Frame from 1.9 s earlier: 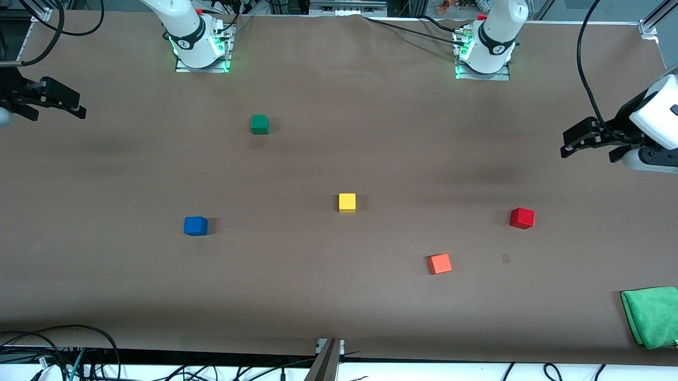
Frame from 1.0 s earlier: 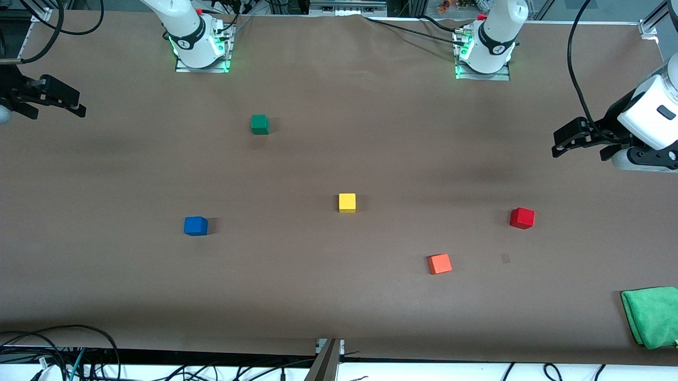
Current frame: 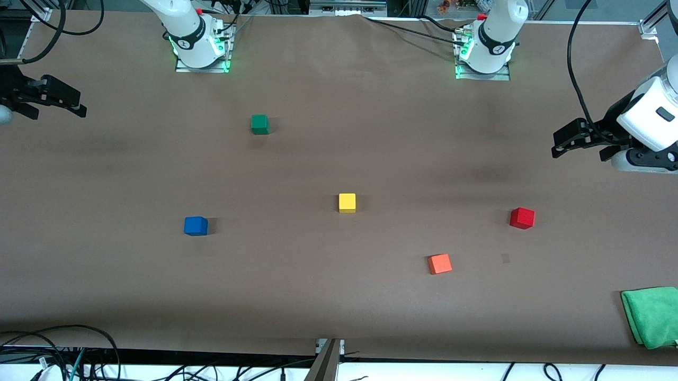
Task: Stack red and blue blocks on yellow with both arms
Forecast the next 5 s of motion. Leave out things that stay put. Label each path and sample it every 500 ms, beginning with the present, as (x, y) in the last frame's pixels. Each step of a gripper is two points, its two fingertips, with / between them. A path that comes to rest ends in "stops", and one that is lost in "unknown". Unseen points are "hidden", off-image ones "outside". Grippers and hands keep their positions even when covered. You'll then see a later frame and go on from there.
robot's left gripper: (554, 153)/(599, 156) (554, 154)/(598, 157) (570, 153)/(615, 157) (557, 165)/(598, 169) (553, 197)/(589, 203) (538, 215)/(571, 220) (518, 216)/(548, 221) (519, 222)/(548, 227) (512, 226)/(540, 230) (512, 227)/(540, 232) (503, 210)/(530, 215)

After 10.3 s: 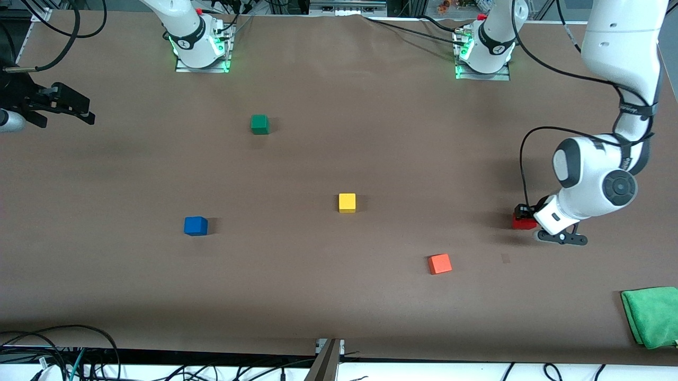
red block: (524, 219) hidden hidden hidden hidden (350, 166) (349, 175) (349, 188) (349, 198) stops
robot's left gripper: (517, 217)/(534, 219) (514, 210)/(532, 211) (458, 203)/(476, 200) (417, 193)/(434, 186) (369, 185)/(386, 178) (345, 174)/(362, 169) (342, 185)/(359, 180) (347, 204)/(363, 199) (340, 204)/(356, 199) stops
robot's right gripper: (47, 123)/(91, 120) (47, 123)/(91, 120) (46, 123)/(90, 120) (46, 123)/(90, 120) (46, 124)/(90, 122) (47, 133)/(90, 131) (56, 161)/(98, 160) (84, 186)/(123, 185) (111, 209)/(146, 208) (139, 218)/(170, 221) (160, 227)/(189, 229)

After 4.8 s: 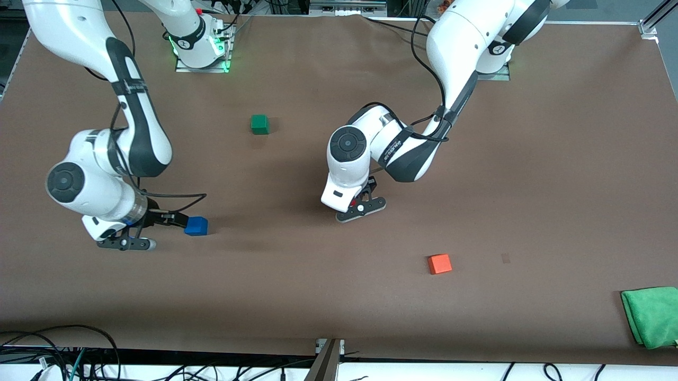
blue block: (196, 225) (196, 225) (196, 225) (195, 225) (181, 215) (144, 190) (136, 184) (137, 184) (137, 184) (141, 184) (150, 183)
robot's left gripper: (341, 203)/(357, 197) (343, 197)/(360, 191) (341, 193)/(358, 187) (338, 190)/(354, 184) (340, 192)/(357, 186) (337, 194)/(353, 188) (336, 198)/(353, 192) (338, 198)/(354, 193) (338, 200)/(356, 194) (333, 202)/(361, 192) (330, 191)/(360, 179)
robot's right gripper: (153, 222)/(183, 225) (166, 229)/(195, 231) (178, 229)/(204, 231) (185, 230)/(201, 230) (172, 222)/(190, 222) (124, 190)/(145, 190) stops

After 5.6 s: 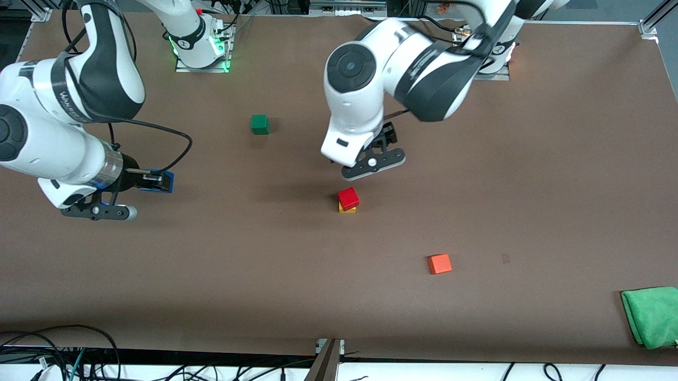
blue block: (160, 182) (208, 184) (257, 187) (301, 184) (343, 180) (349, 184) (349, 189) stops
robot's left gripper: (345, 161)/(380, 149) (391, 157)/(429, 146) (468, 147)/(511, 141) (548, 145)/(592, 149) (590, 153)/(632, 162) (570, 171)/(609, 178) (524, 185)/(562, 190) (520, 180)/(559, 183) (551, 150)/(595, 154) (563, 138)/(608, 142) (572, 137)/(616, 140)
robot's right gripper: (144, 185)/(166, 187) (183, 188)/(203, 191) (236, 189)/(255, 194) (308, 182)/(326, 188) (334, 184)/(352, 188) (336, 189)/(354, 193) (338, 194)/(356, 197) (338, 197)/(356, 200) (338, 197)/(356, 200) (332, 194)/(361, 200) (316, 191)/(349, 200)

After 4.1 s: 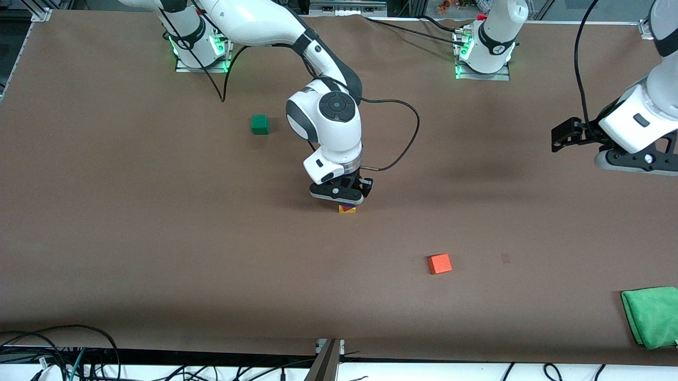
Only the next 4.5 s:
robot's left gripper: (554, 148)/(598, 152) (565, 137)/(610, 141) (572, 137)/(616, 140) (572, 135)/(616, 139) (567, 149)/(610, 153) (558, 155)/(600, 159) (554, 155)/(596, 158) (544, 154)/(586, 157) (540, 154)/(582, 157) (565, 156)/(606, 159)
robot's right gripper: (338, 197)/(356, 200) (332, 194)/(362, 200) (309, 190)/(342, 199) (207, 179)/(243, 188) (130, 133)/(166, 137) (62, 118)/(102, 118) (57, 123)/(99, 123) (52, 127)/(95, 127) (47, 124)/(90, 125) (72, 129)/(114, 129)

